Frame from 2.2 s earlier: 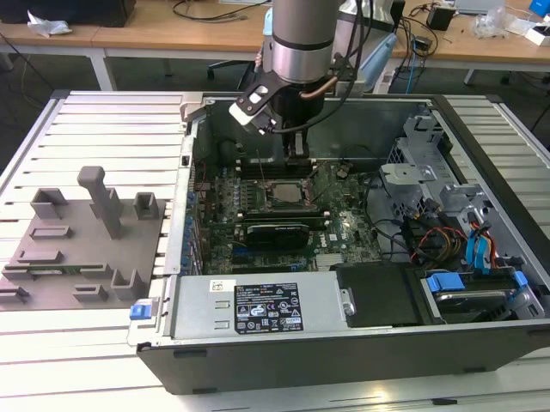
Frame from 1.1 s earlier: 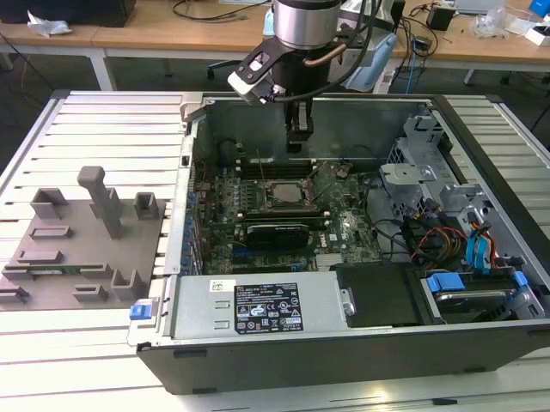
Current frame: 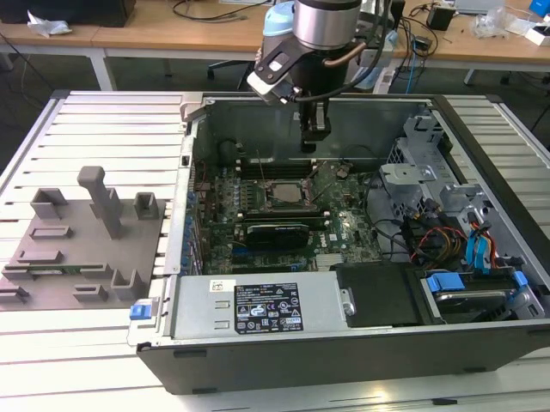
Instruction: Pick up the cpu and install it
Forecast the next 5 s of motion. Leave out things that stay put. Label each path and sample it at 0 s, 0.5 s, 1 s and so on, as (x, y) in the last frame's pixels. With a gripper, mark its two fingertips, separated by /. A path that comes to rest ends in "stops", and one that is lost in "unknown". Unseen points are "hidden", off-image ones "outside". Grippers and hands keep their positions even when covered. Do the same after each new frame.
gripper: (307, 152)/(307, 152) (315, 152)/(315, 152) (323, 152)/(323, 152) (333, 156)/(333, 156) (342, 158)/(342, 158) (346, 162)/(346, 162) (346, 166)/(346, 166) (344, 172)/(344, 172) (342, 176)/(342, 176) stops

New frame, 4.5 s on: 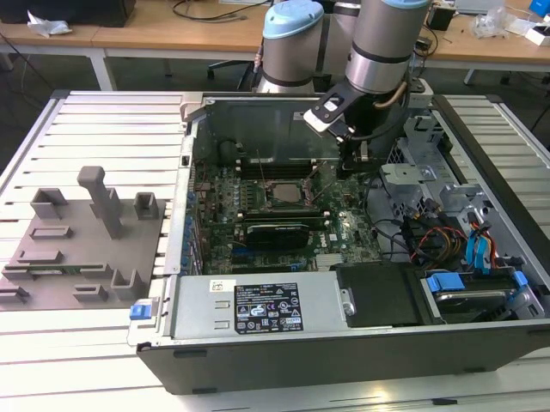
metal CPU socket load plate: (320, 181) (317, 181) (315, 180) (313, 180) (311, 179) (308, 179) (305, 179) (301, 180) (296, 184) (291, 188) (288, 191)
gripper: (342, 177)/(342, 176) (338, 177)/(338, 176) (329, 177)/(329, 176) (327, 176)/(327, 176) (326, 176)/(326, 176) (323, 176)/(323, 176) (317, 176)/(317, 176) (316, 176)/(316, 176) (315, 176)/(315, 176) (308, 177)/(307, 177) (300, 178)/(299, 178)

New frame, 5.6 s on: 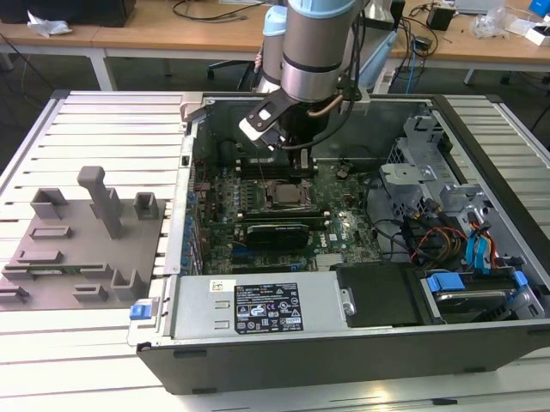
gripper: (293, 183)/(293, 183) (292, 185)/(292, 184) (288, 186)/(288, 185) (283, 187)/(283, 187) (277, 188)/(277, 188) (275, 189)/(275, 189) (272, 192)/(272, 192) stops

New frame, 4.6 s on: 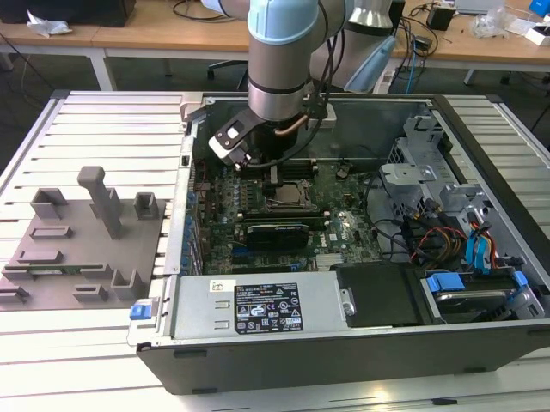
gripper: (268, 195)/(268, 194) (271, 195)/(271, 194) (277, 195)/(277, 194) (277, 194)/(277, 194) (275, 193)/(275, 193) (269, 194)/(269, 194) (268, 195)/(268, 195) (269, 191)/(269, 191) (279, 191)/(279, 190) (284, 189)/(284, 188) (285, 182)/(285, 181)

